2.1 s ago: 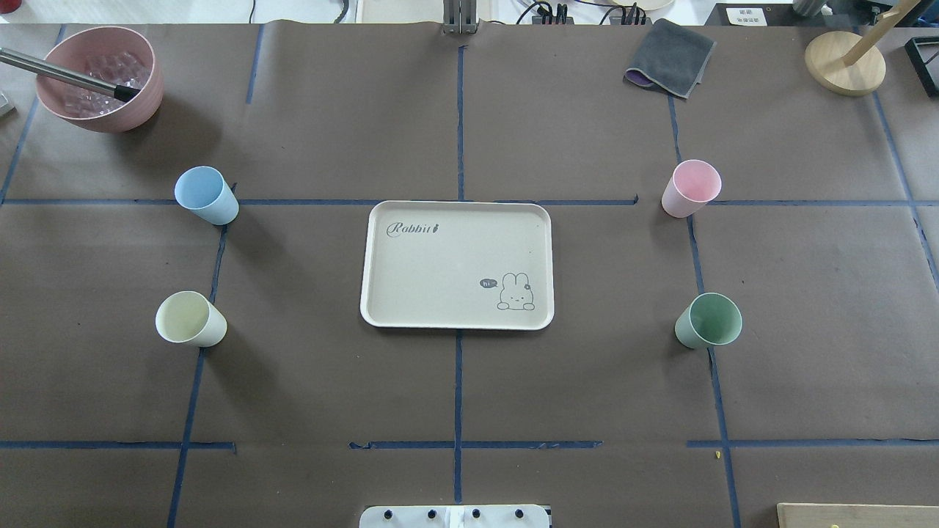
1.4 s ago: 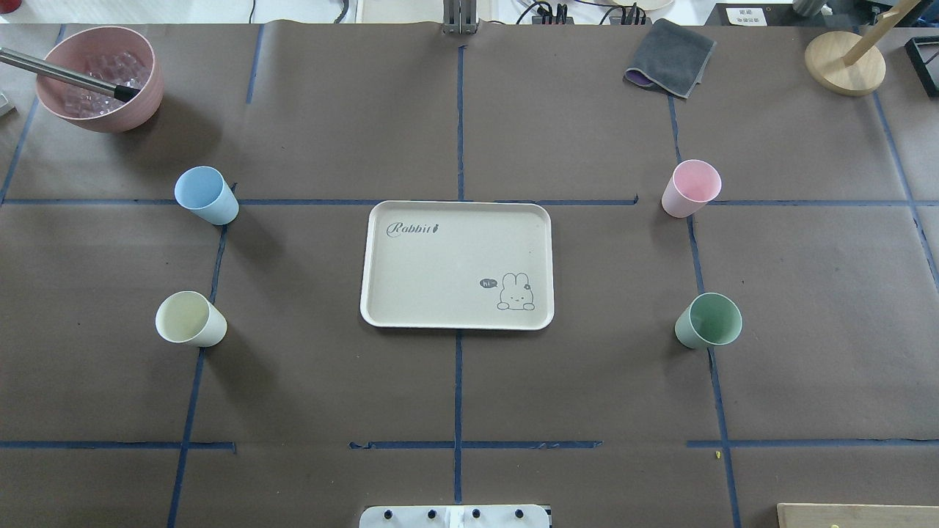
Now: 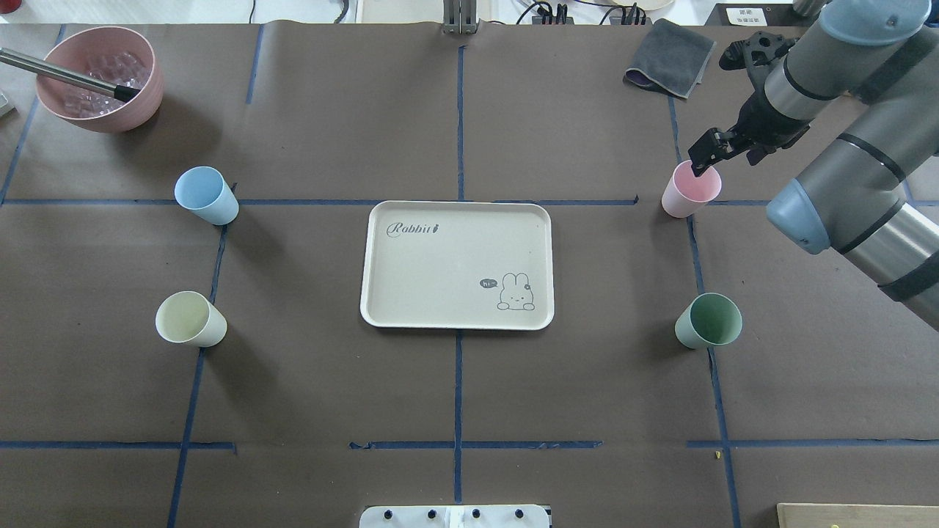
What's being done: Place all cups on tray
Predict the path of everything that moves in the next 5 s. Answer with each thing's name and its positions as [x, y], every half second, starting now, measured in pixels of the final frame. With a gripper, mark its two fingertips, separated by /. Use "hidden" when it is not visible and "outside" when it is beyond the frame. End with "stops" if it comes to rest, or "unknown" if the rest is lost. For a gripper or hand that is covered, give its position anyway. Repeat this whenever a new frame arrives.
pink cup: [690, 188] [682, 187] [675, 187] [648, 177] [572, 180] [524, 206] [519, 217] [527, 216] stops
robot's left gripper: outside outside outside outside outside outside outside outside outside outside/[27, 196] [72, 258]/[135, 256]
robot's right gripper: [697, 172]/[747, 162] [695, 183]/[741, 173] [693, 195]/[719, 189] [673, 173]/[674, 173] [592, 180]/[593, 180] [535, 215]/[537, 216] [540, 221]/[541, 221] [538, 216]/[559, 221] [564, 177]/[616, 186] [698, 145]/[752, 143] [802, 161]/[853, 151]

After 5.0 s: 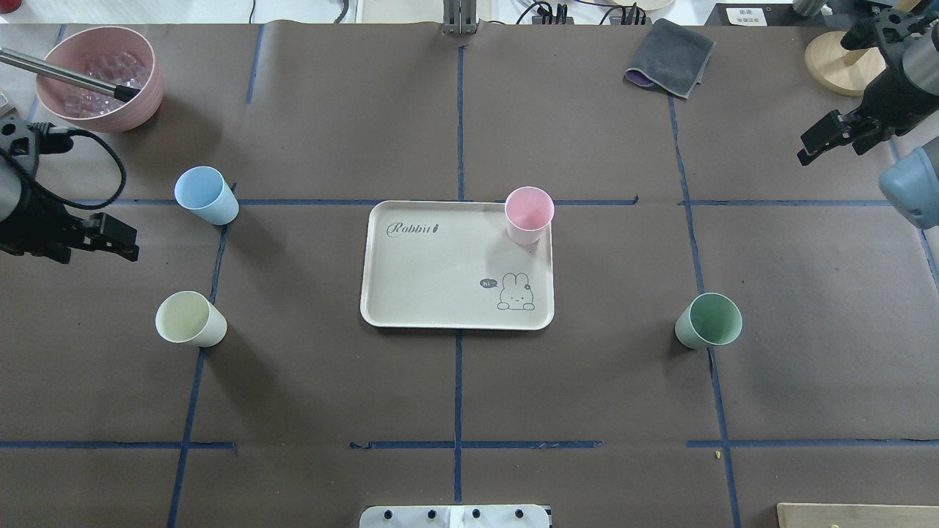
pale yellow cup: [191, 318] [191, 318] [191, 318] [197, 315] [252, 298] [343, 289] [376, 292] stops
robot's left gripper: [72, 258]/[135, 256] [118, 303]/[179, 295] [129, 315]/[185, 307] [160, 318]/[192, 314] [210, 307]/[212, 306] [319, 300]/[322, 299] [361, 301]/[363, 300] [362, 301]/[365, 300] [298, 280]/[347, 263] [220, 264]/[283, 251] [214, 263]/[277, 250]
robot's right gripper: [802, 161]/[853, 151] [810, 165]/[861, 155] [811, 166]/[862, 155] [811, 166]/[862, 155] [810, 165]/[861, 154] [809, 165]/[861, 154] [808, 164]/[860, 155] [808, 162]/[860, 153] [801, 176]/[856, 171] [773, 254]/[834, 255] [738, 311]/[797, 316]

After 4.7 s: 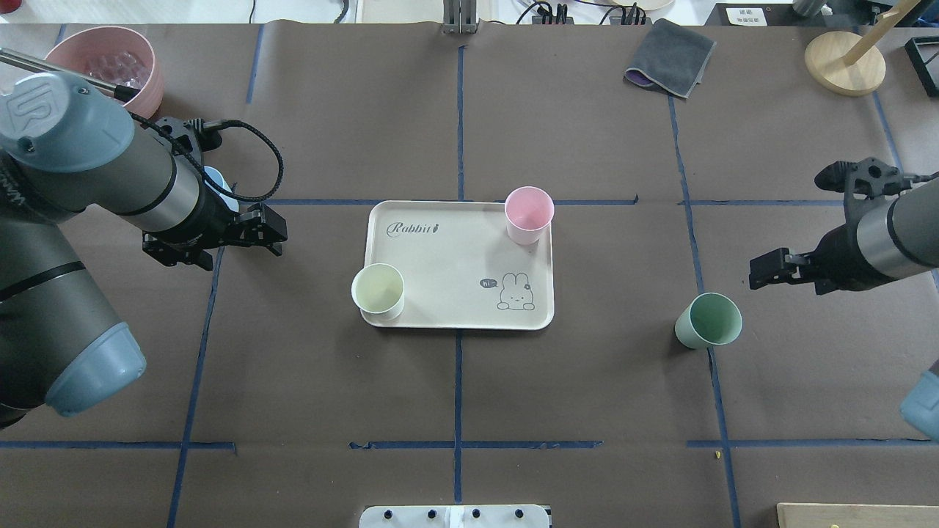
green cup: [709, 320] [709, 320] [709, 320] [709, 320] [660, 308] [617, 302] [578, 299] [540, 297] stops
robot's left gripper: [215, 264]/[278, 250] [213, 263]/[276, 250] [213, 263]/[276, 250] [213, 263]/[276, 250] [213, 264]/[276, 251] [213, 265]/[276, 252] [213, 266]/[276, 253] [213, 266]/[276, 253] [213, 266]/[276, 253] [180, 235]/[243, 226] [124, 187]/[186, 183]
robot's right gripper: [753, 281]/[814, 286] [731, 328]/[790, 331] [719, 333]/[771, 335] [719, 331]/[741, 331] [688, 318]/[690, 318] [598, 296]/[600, 297] [546, 287]/[548, 288] [547, 303]/[552, 305] [541, 262]/[588, 277] [646, 188]/[705, 197] [785, 185]/[843, 180]

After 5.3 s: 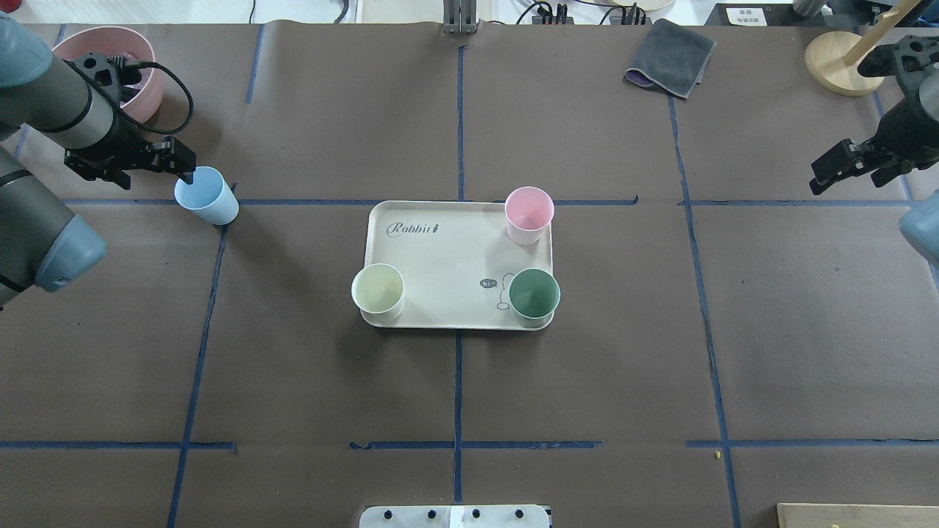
light blue cup: [207, 195] [207, 195] [211, 191] [239, 182] [336, 189] [390, 215] stops
robot's left gripper: [132, 184]/[190, 180] [151, 195]/[205, 191] [173, 206]/[206, 203] [211, 183]/[213, 183] [311, 197]/[313, 197] [375, 224]/[378, 223] [359, 224]/[386, 214] [225, 187]/[284, 177] [36, 157]/[94, 164] outside outside
robot's right gripper: [814, 190]/[871, 183] [817, 190]/[875, 183] [818, 190]/[875, 183] [818, 190]/[875, 183] [819, 191]/[876, 183] [819, 191]/[877, 184] [819, 191]/[876, 184] [844, 194]/[902, 185] outside outside outside

